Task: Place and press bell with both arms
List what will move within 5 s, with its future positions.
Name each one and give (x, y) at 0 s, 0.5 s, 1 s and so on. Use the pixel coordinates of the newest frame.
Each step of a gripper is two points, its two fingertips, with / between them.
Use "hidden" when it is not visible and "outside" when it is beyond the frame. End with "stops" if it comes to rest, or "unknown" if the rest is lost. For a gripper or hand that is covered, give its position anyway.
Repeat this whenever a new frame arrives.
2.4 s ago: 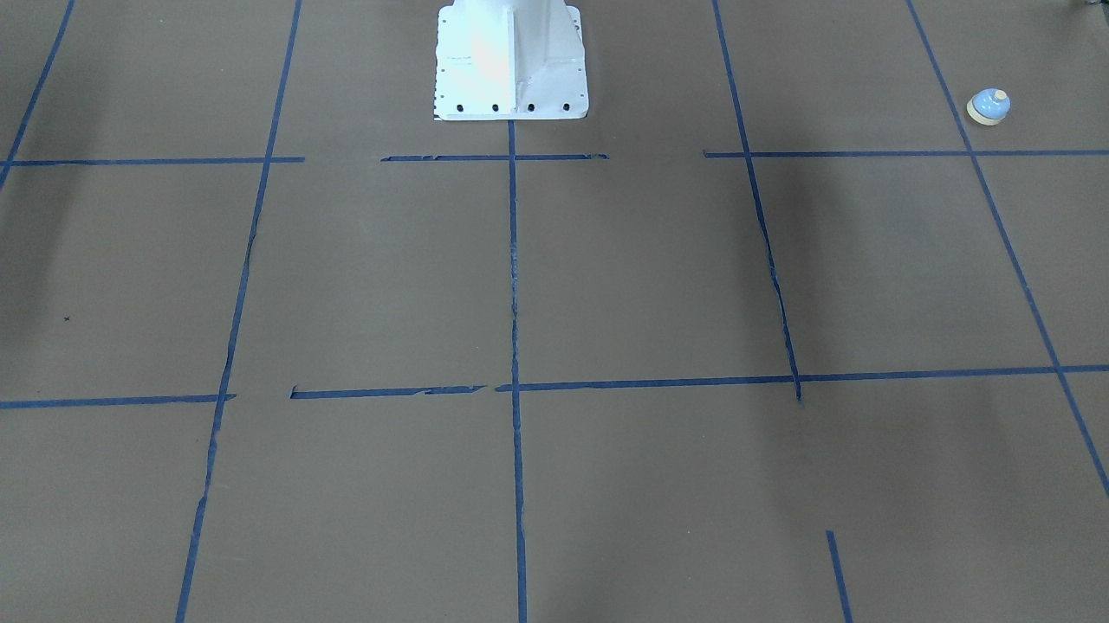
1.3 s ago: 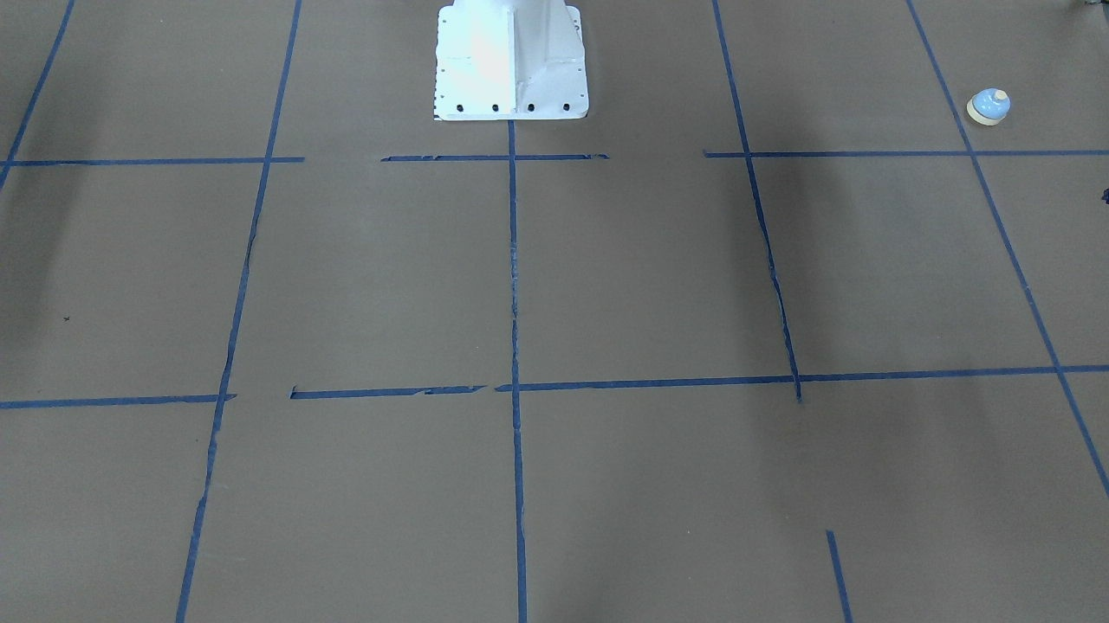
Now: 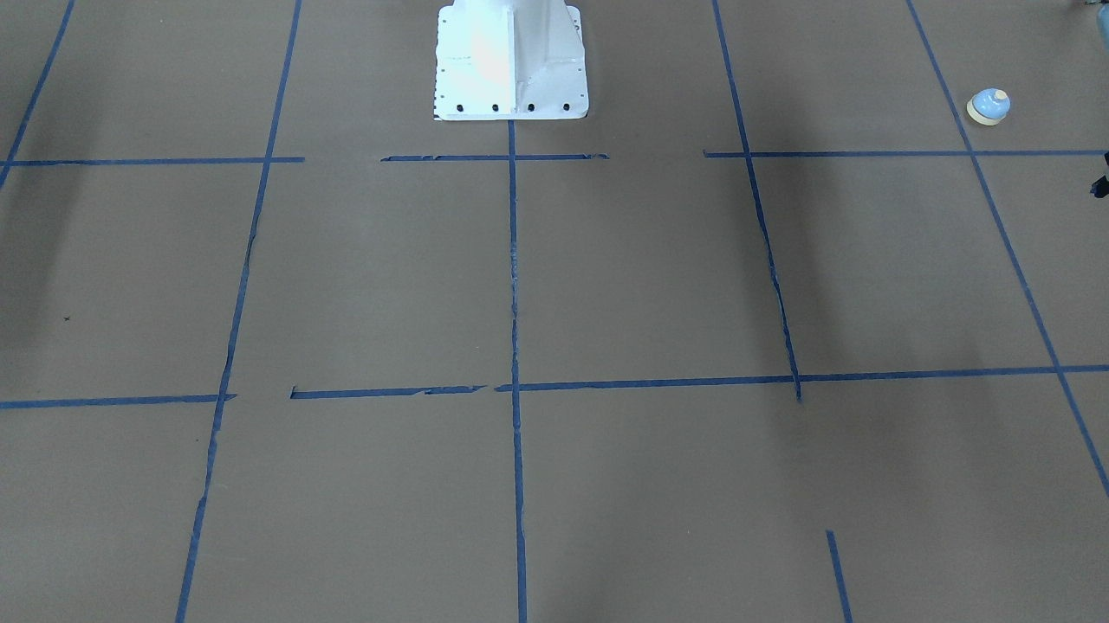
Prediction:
light blue bell: (988, 107) (988, 107) (988, 107) (988, 107) (988, 107) (988, 107) (988, 107) (985, 109) (978, 113) (904, 150) (805, 200)
robot's left gripper: outside/(1100, 195) (1107, 193)/(1050, 182) (1053, 159)/(999, 151) (1038, 139)/(987, 130) (1023, 119)/(974, 108) (1016, 110)/(969, 101) (1014, 107)/(966, 99) (1013, 108)/(968, 100) (995, 114)/(962, 107) (929, 142)/(898, 131) (813, 208)/(780, 197)

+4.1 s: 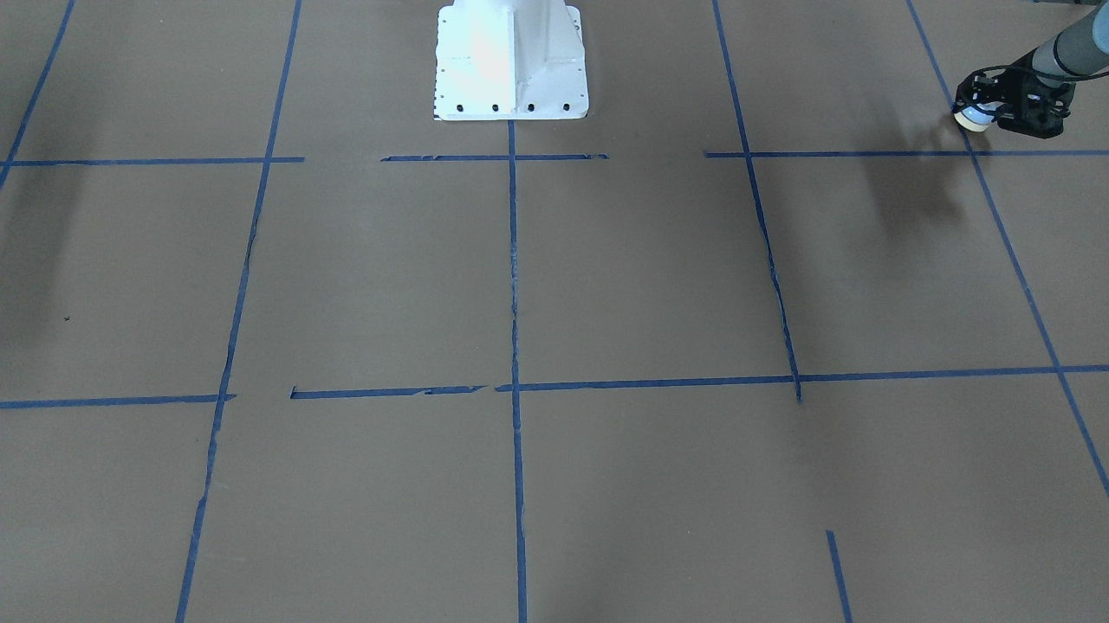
light blue bell: (976, 114) (876, 164) (776, 215) (649, 266) (522, 318) (518, 322) stops
robot's left gripper: (983, 120)/(951, 111) (901, 157)/(870, 145) (775, 224)/(739, 215) (630, 278)/(588, 275) (546, 310)/(504, 311) (535, 304)/(493, 307) (538, 313)/(491, 316) (545, 319)/(482, 323) (636, 317)/(568, 321) (798, 289)/(734, 288) (875, 262)/(812, 260)
robot's right gripper: outside outside outside outside outside outside outside outside (141, 287)/(82, 303) (402, 299)/(347, 299) (526, 306)/(506, 301)

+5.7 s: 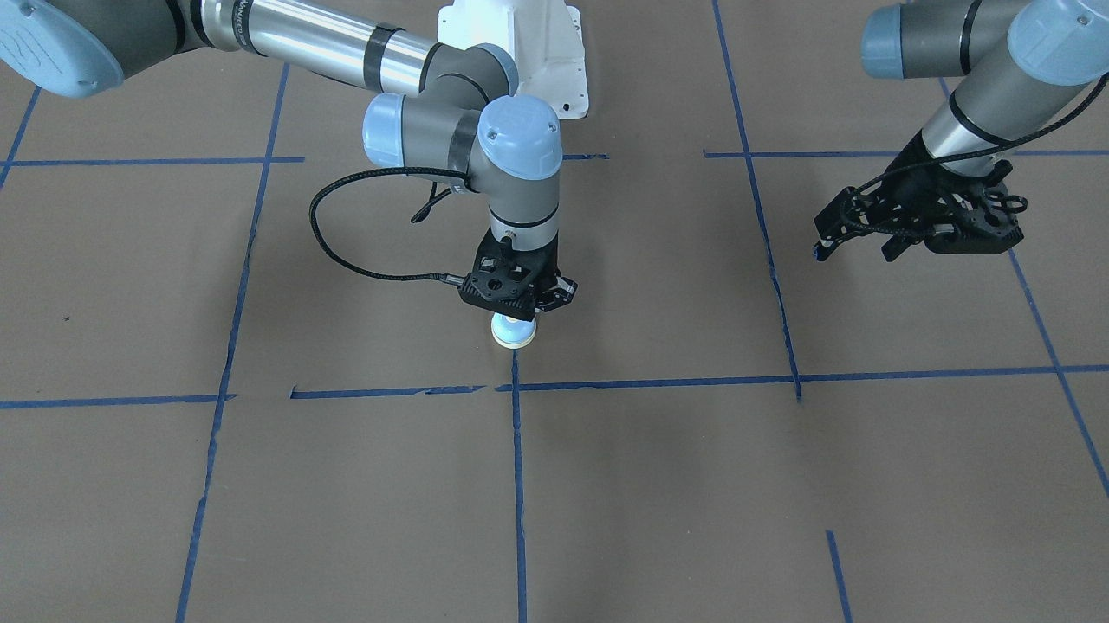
robot's left gripper: (883, 256)/(820, 255) (883, 256)/(820, 255) (882, 254)/(820, 253) (882, 253)/(819, 252) (882, 253)/(819, 252) (882, 253)/(819, 252) (882, 253)/(820, 252) (882, 253)/(820, 252) (882, 253)/(820, 252) (889, 253)/(826, 251) (970, 252)/(902, 241)
robot's right gripper: (526, 321)/(526, 321) (518, 318)/(518, 318) (505, 314)/(505, 314) (508, 314)/(508, 314) (507, 315)/(507, 315) (505, 318)/(505, 318) (504, 319)/(504, 319) (507, 318)/(507, 318) (481, 309)/(481, 309) (309, 304)/(309, 304) (44, 297)/(23, 298)

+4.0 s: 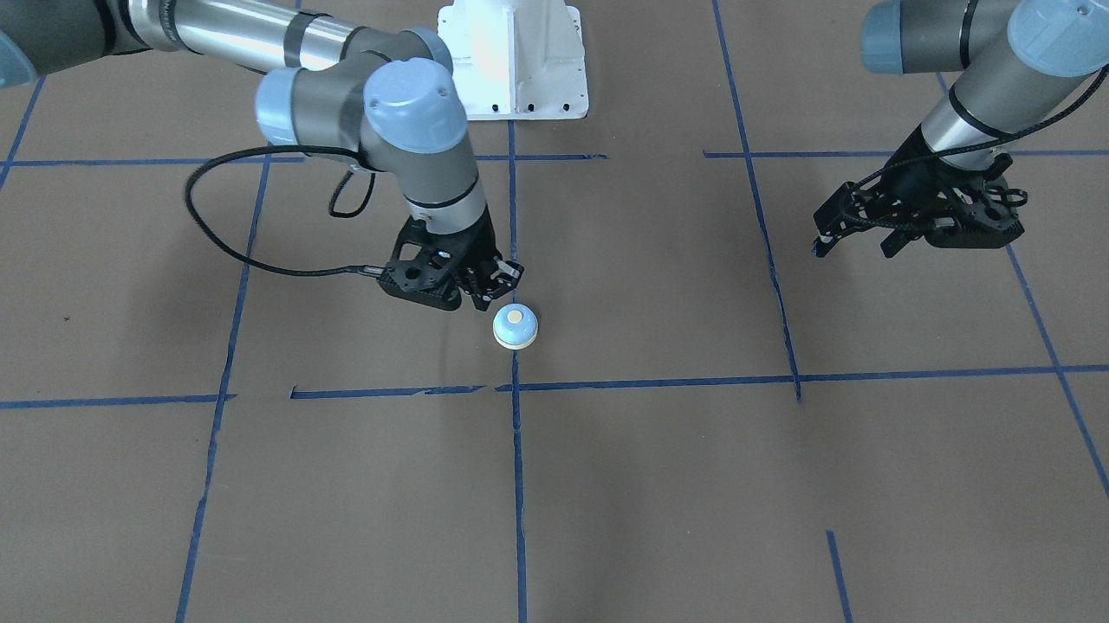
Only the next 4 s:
robot's left gripper: (882, 253)/(820, 252) (889, 253)/(826, 251) (970, 252)/(902, 241) (1105, 237)/(1031, 218) outside/(1098, 182) outside stops
robot's right gripper: (481, 309)/(481, 309) (309, 304)/(309, 304) (44, 297)/(23, 298) outside outside outside outside stops

